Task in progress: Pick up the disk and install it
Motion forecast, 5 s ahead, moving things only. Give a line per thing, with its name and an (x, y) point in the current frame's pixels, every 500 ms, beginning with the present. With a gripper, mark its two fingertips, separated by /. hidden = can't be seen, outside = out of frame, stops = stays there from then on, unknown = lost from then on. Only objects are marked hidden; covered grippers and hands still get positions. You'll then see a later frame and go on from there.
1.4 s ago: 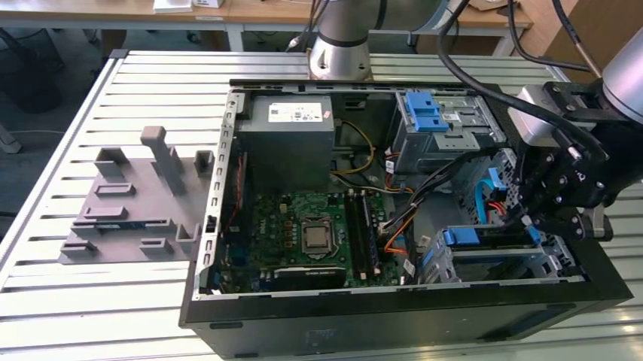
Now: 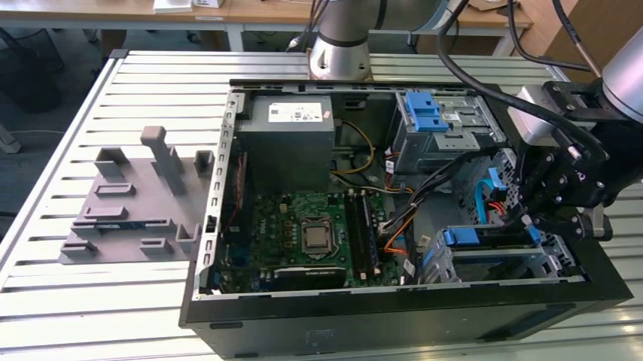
gripper: (515, 223)/(515, 223) (514, 223)/(514, 223) (512, 223)/(512, 223) (508, 223)/(509, 223) (511, 220)/(511, 221) (512, 217)/(513, 218) (507, 218)/(508, 218) (507, 215)/(507, 216) (512, 209)/(512, 209) (509, 208)/(509, 209) (505, 208)/(505, 208)

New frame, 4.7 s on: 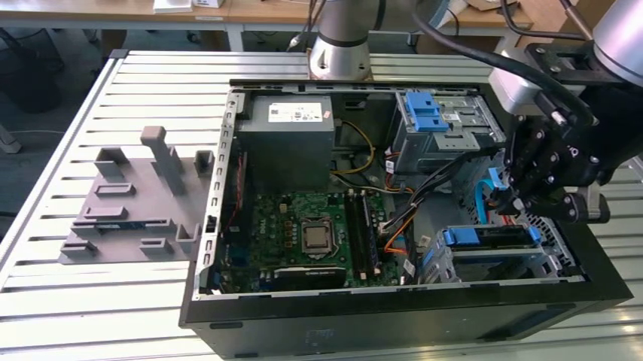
gripper: (506, 209)/(506, 209) (505, 206)/(505, 206) (505, 199)/(506, 200) (504, 192)/(504, 192) (503, 187)/(504, 188) (503, 187)/(503, 187) (502, 188)/(502, 189) (500, 186)/(502, 192) stops

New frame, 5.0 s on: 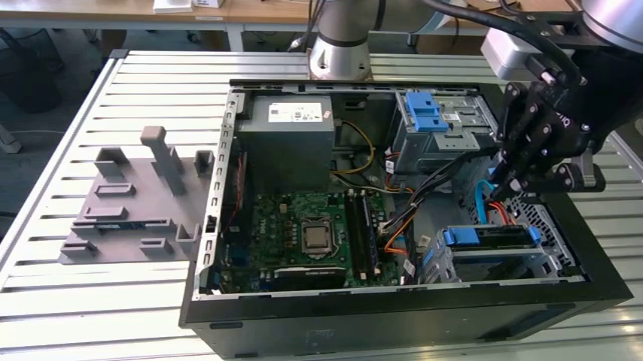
gripper: (498, 182)/(503, 193) (496, 181)/(501, 193) (494, 185)/(499, 196) (494, 189)/(499, 200) (494, 193)/(499, 204) (493, 196)/(497, 204) (493, 197)/(495, 202) (490, 193)/(492, 197) (489, 192)/(491, 197) (492, 202)/(494, 207) (494, 211)/(496, 216)

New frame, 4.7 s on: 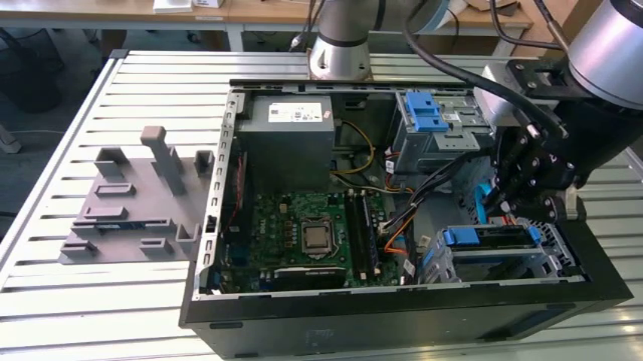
gripper: (493, 207)/(495, 211) (493, 212)/(495, 216) (493, 213)/(495, 217) (494, 218)/(496, 222) (494, 219)/(496, 224) stops

